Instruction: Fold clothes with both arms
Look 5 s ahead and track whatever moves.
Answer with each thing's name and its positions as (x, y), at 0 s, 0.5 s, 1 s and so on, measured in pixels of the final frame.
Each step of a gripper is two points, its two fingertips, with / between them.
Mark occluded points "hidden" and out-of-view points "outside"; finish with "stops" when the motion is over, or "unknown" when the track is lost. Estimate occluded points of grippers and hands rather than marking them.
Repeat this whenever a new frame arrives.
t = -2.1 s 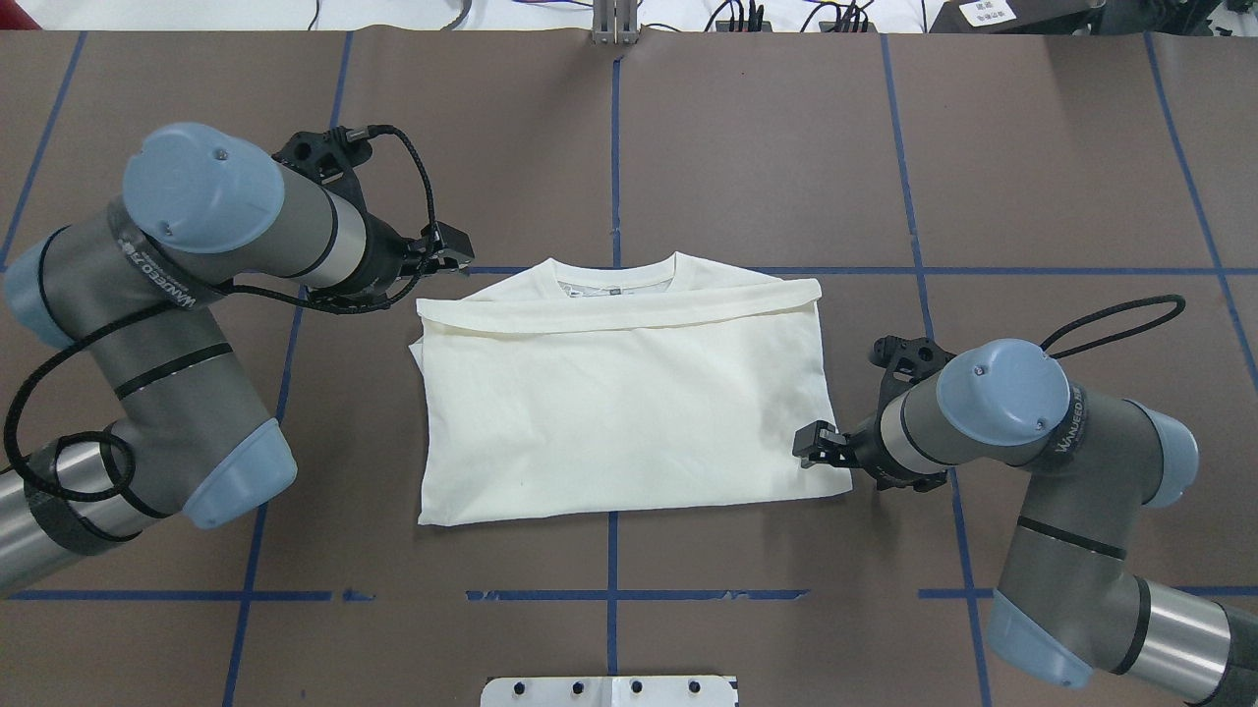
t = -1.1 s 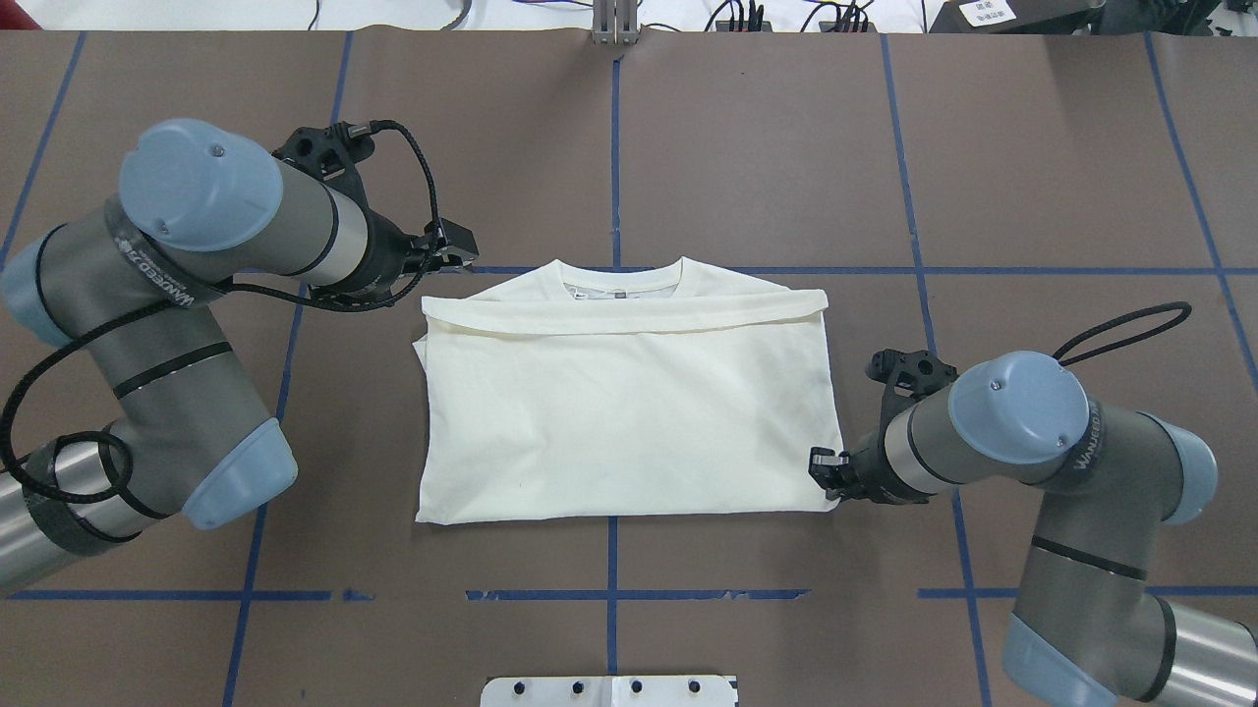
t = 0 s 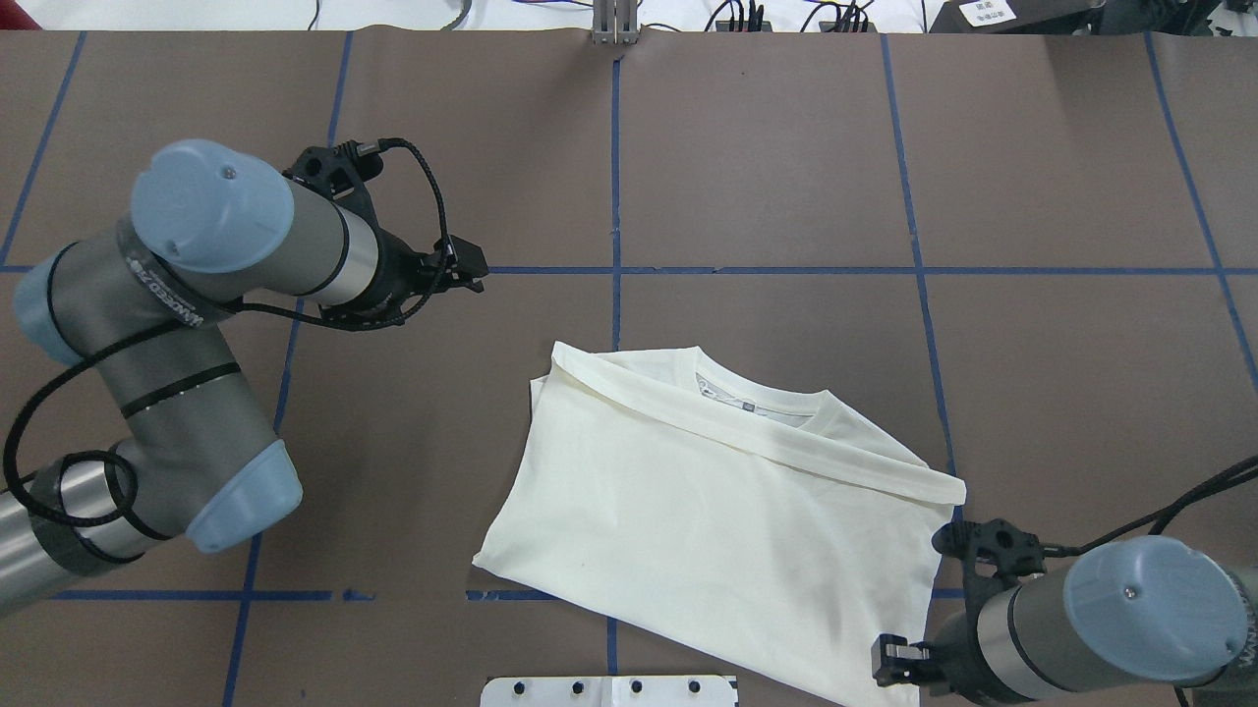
white T-shirt: (721, 517) (721, 517) (721, 517) (721, 517) (721, 517) (717, 512) (693, 484) (639, 423) (607, 372) (595, 352) (594, 350)
robot's left gripper: (406, 319)/(478, 290) (454, 471)/(524, 435) (453, 543)/(522, 507) (458, 560)/(515, 529) (482, 563)/(498, 555) (484, 537)/(486, 536) (466, 406)/(468, 405) (463, 261)/(465, 260) (498, 182)/(500, 181) (487, 163)/(494, 161) (405, 171)/(464, 149)
robot's right gripper: (885, 679)/(924, 686) (834, 552)/(914, 578) (807, 513)/(885, 541) (805, 507)/(882, 535) (806, 504)/(883, 532) (808, 498)/(885, 527) (803, 491)/(879, 521) (807, 474)/(883, 505) (811, 466)/(886, 497) (810, 466)/(885, 497) (785, 451)/(859, 478)

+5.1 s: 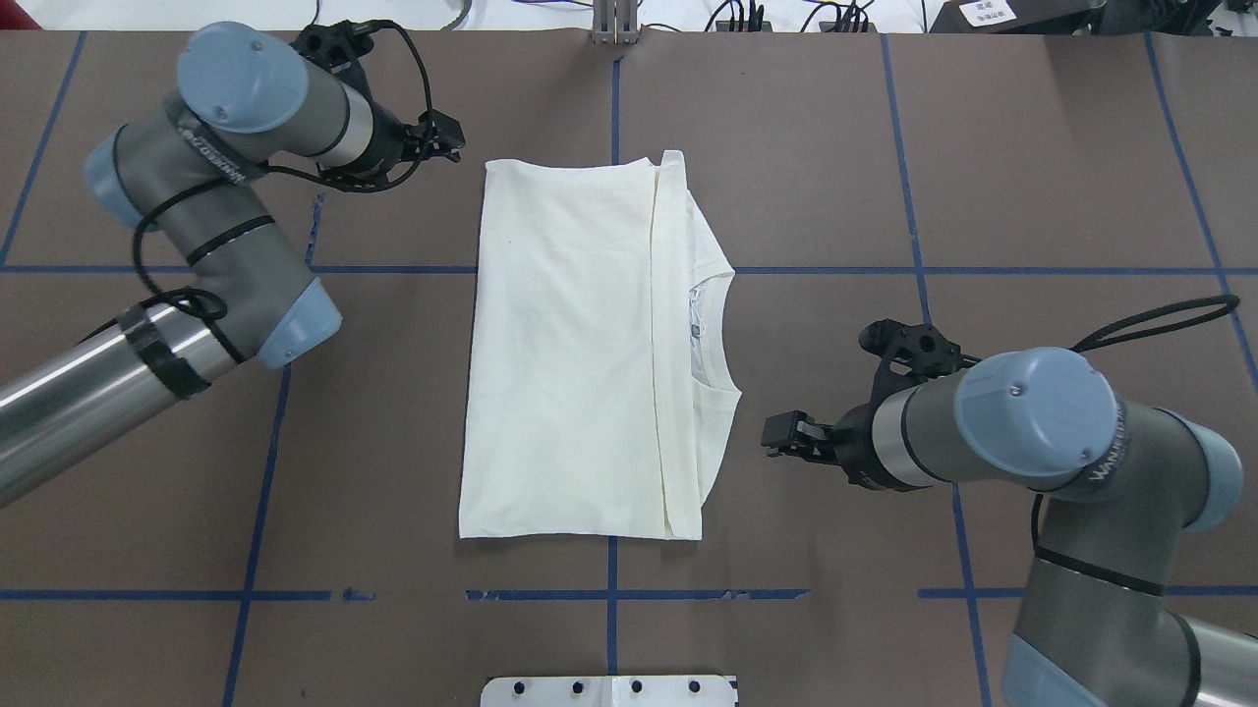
robot's left gripper: (389, 183)/(454, 160) (356, 280)/(432, 260) (339, 312)/(417, 293) (337, 317)/(415, 298) (339, 321)/(417, 302) (340, 322)/(418, 303) (341, 323)/(419, 304) (346, 330)/(423, 312) (356, 342)/(433, 325) stops
robot's right gripper: (771, 448)/(846, 472) (700, 453)/(780, 464) (652, 513)/(732, 503) (644, 526)/(720, 507) (661, 527)/(734, 506) (664, 524)/(737, 503) (672, 520)/(744, 499) (686, 508)/(759, 488) (722, 488)/(795, 466) (728, 478)/(801, 455) (712, 420)/(787, 395)

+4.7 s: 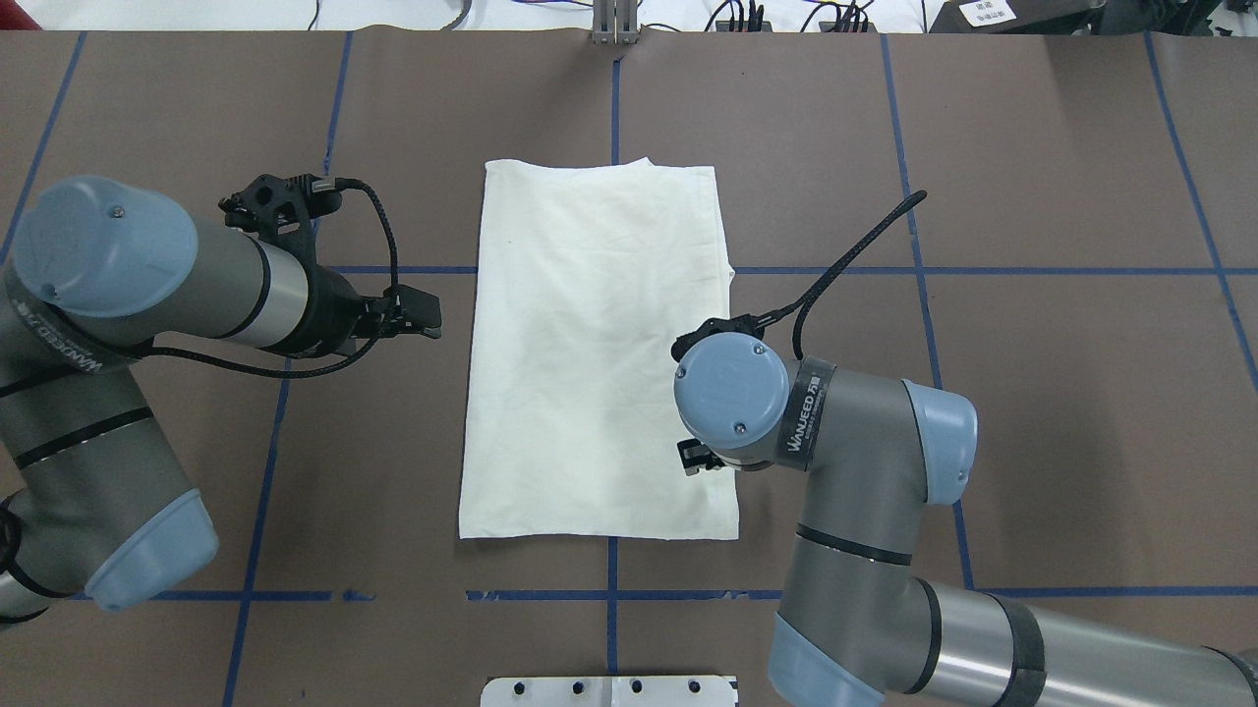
robot's left gripper: (358, 345)/(435, 329) (363, 357)/(439, 338) (426, 487)/(495, 450) (439, 566)/(503, 524) (442, 557)/(497, 520) (454, 543)/(499, 512) (466, 528)/(491, 511) (470, 524)/(488, 512) (476, 526)/(486, 519) (481, 523)/(483, 522) (491, 526)/(494, 525)
robot's right gripper: (720, 461)/(794, 437) (698, 401)/(773, 376) (689, 401)/(768, 380) (695, 406)/(776, 386) (697, 404)/(777, 384) (699, 400)/(780, 381) (699, 400)/(780, 381) (701, 400)/(781, 381) (703, 402)/(783, 383) (703, 405)/(784, 387) (676, 448)/(759, 456)

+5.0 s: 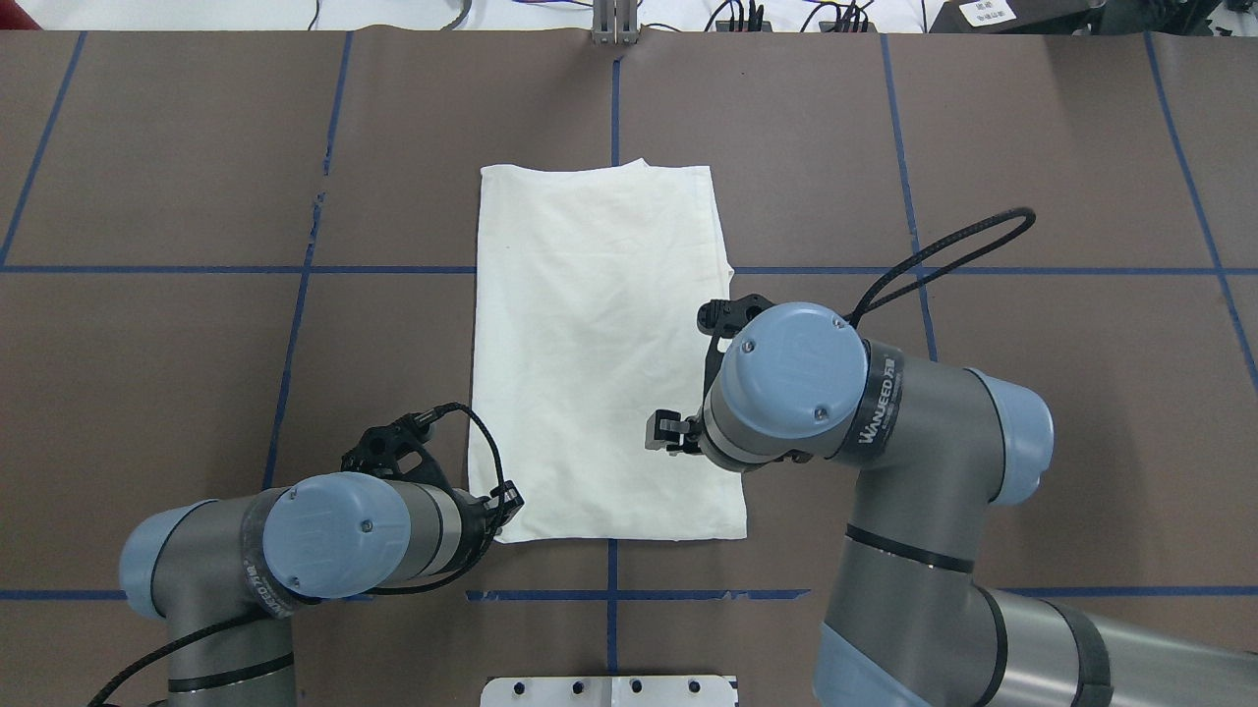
white T-shirt: (603, 355) (603, 355) (603, 355) (603, 355) (603, 355) (603, 355) (603, 355) (603, 355) (603, 355) (604, 385) (602, 438)
robot's left gripper: (491, 526)/(493, 525) (492, 527)/(494, 526) (496, 527)/(498, 525) (495, 527)/(498, 525) (495, 527)/(497, 525) (495, 527)/(497, 525) (495, 527)/(497, 526) (495, 528)/(497, 526) (497, 528)/(499, 526) (504, 542)/(506, 541) (489, 633)/(492, 632)
robot's right gripper: (678, 445)/(761, 452) (653, 479)/(727, 516) (659, 484)/(724, 528) (664, 489)/(727, 533) (666, 490)/(729, 534) (668, 490)/(731, 534) (673, 495)/(724, 530) (682, 504)/(706, 520) (688, 502)/(690, 504) (698, 519)/(700, 520) (702, 593)/(704, 594)

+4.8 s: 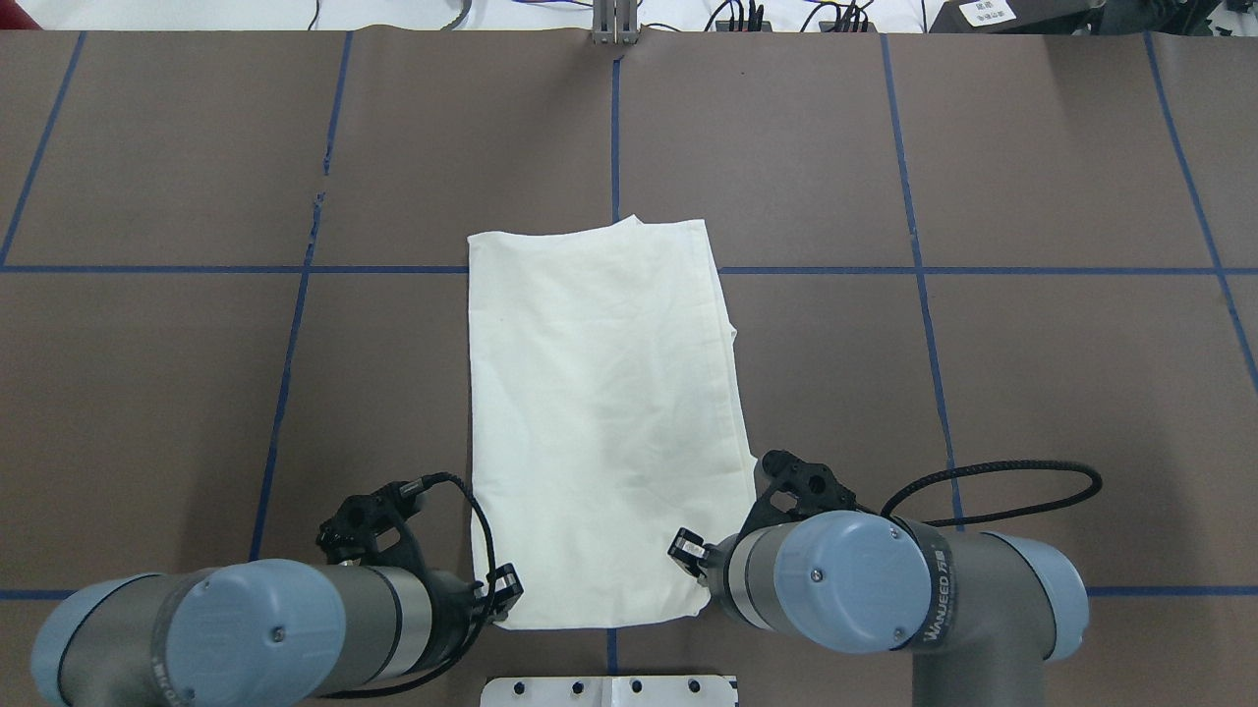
white T-shirt: (605, 428) (595, 459) (592, 404) (602, 359) (599, 338) (596, 323) stops
robot's left gripper: (498, 607)/(500, 605) (487, 654)/(489, 653) (498, 534)/(501, 533) (484, 347)/(486, 345) (491, 278)/(493, 277) (492, 255)/(497, 252) (410, 222)/(455, 196) (426, 260)/(484, 226) (485, 307)/(533, 271) (499, 310)/(542, 276) (537, 338)/(580, 308)
robot's right gripper: (706, 573)/(708, 574) (683, 582)/(685, 583) (682, 459)/(684, 460) (677, 313)/(679, 315) (657, 264)/(658, 265) (635, 232)/(662, 251) (633, 171)/(688, 215) (650, 148)/(709, 192) (703, 121)/(768, 160) (746, 115)/(813, 152) (765, 112)/(833, 147)

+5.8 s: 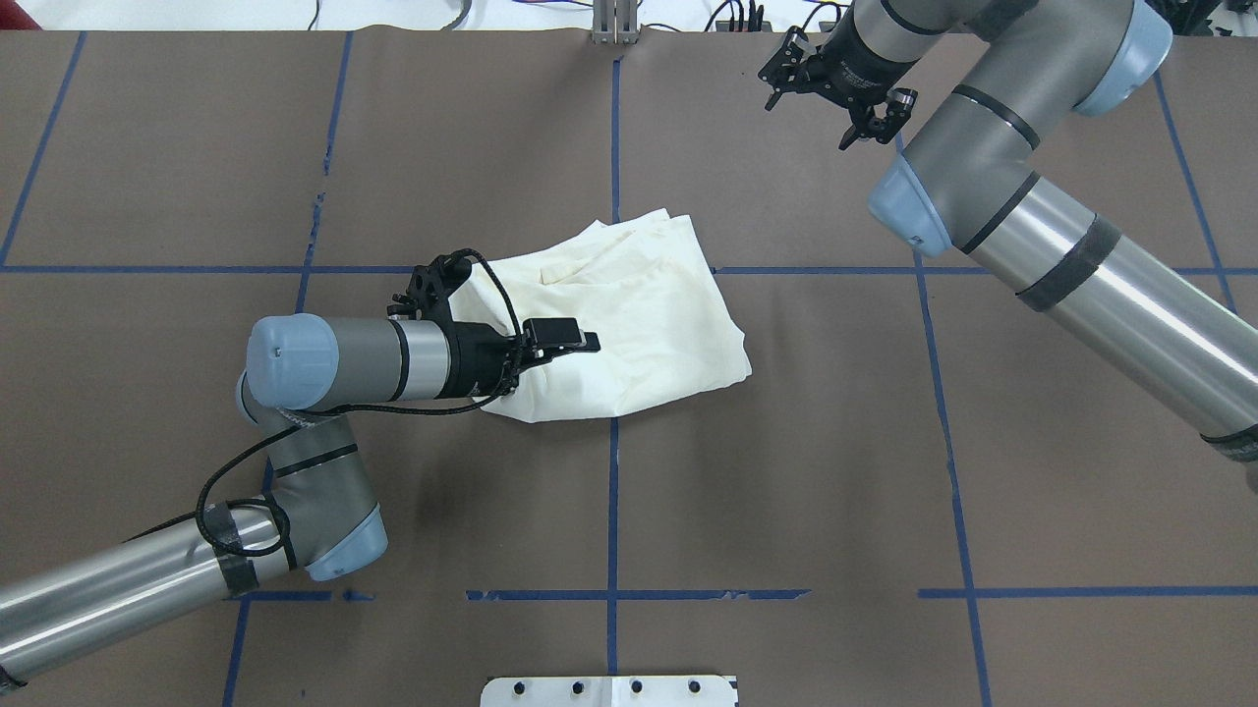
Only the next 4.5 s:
white T-shirt: (600, 324) (596, 337) (593, 350) stops
robot's left gripper: (552, 393)/(597, 367) (543, 451)/(589, 427) (518, 503)/(567, 481) (455, 482)/(510, 462) (258, 320)/(326, 317) outside/(12, 164) outside outside outside outside
robot's right gripper: (773, 107)/(840, 142) (774, 107)/(841, 142) (773, 106)/(841, 141) (801, 101)/(870, 136) (949, 116)/(1031, 126) (1178, 165)/outside outside outside outside outside

